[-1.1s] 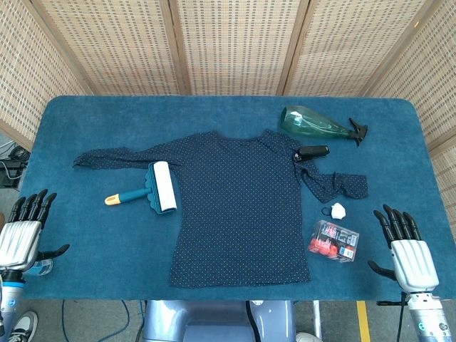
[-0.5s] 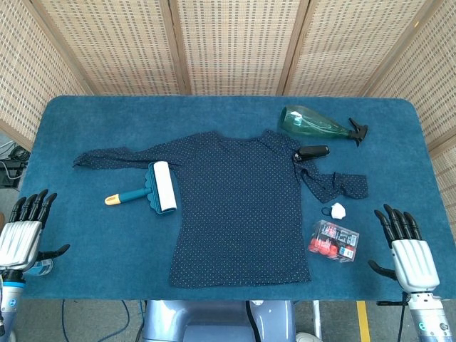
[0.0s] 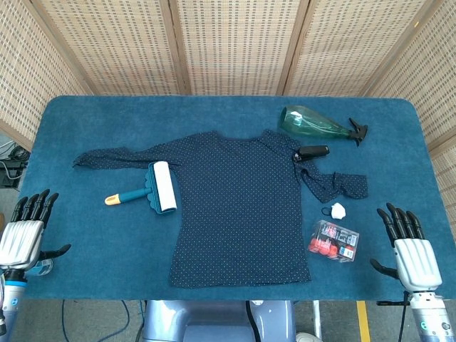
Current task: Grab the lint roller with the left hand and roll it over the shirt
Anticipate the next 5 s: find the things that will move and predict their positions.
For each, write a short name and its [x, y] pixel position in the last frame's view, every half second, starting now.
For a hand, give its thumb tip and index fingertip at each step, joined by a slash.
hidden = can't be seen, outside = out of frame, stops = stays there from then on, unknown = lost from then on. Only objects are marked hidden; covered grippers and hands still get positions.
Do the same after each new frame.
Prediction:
teal lint roller: [150, 190] [150, 190] [150, 190] [150, 190] [150, 190] [150, 190] [153, 186] [163, 183] [175, 190] [176, 192] [187, 197]
left robot hand: [71, 245]/[58, 193] [78, 230]/[67, 178] [98, 210]/[92, 167] [116, 198]/[113, 182] [129, 200]/[126, 185] [132, 203]/[130, 189] [133, 200]/[132, 187] [140, 195]/[142, 182] [153, 197]/[156, 184] [155, 196]/[160, 184] [168, 201]/[177, 190]
right robot hand: [370, 259]/[378, 209] [372, 259]/[379, 208] [374, 258]/[383, 206] [375, 256]/[385, 206] [375, 256]/[385, 206] [376, 256]/[386, 206] [376, 256]/[387, 205] [380, 254]/[391, 204] [385, 252]/[398, 202] [386, 252]/[400, 202] [386, 252]/[401, 202]

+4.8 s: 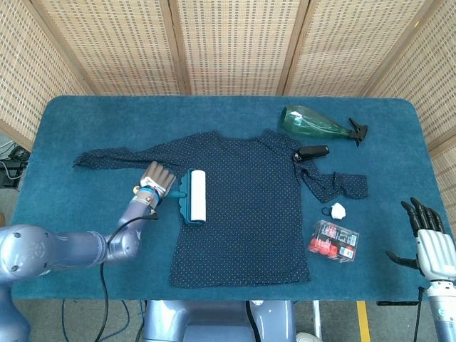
teal lint roller: [182, 195] [196, 199] [215, 199] [222, 200] [185, 199] [168, 197] [194, 199] [216, 202] [206, 203] [178, 197] [156, 192]
left robot hand: [161, 199]/[170, 187] [178, 203]/[187, 193] [199, 204]/[207, 194] [208, 205]/[216, 196] [170, 203]/[177, 194] [152, 201]/[158, 191] [177, 203]/[184, 193] [200, 208]/[208, 198] [190, 207]/[197, 197] [160, 203]/[167, 192] [135, 199]/[142, 185]
right robot hand: [386, 252]/[401, 202] [387, 252]/[402, 202] [389, 251]/[405, 201] [389, 252]/[405, 202] [386, 253]/[400, 203] [383, 254]/[397, 204] [384, 254]/[398, 203] [385, 253]/[399, 203] [383, 255]/[397, 205] [379, 257]/[391, 206] [375, 259]/[385, 207]

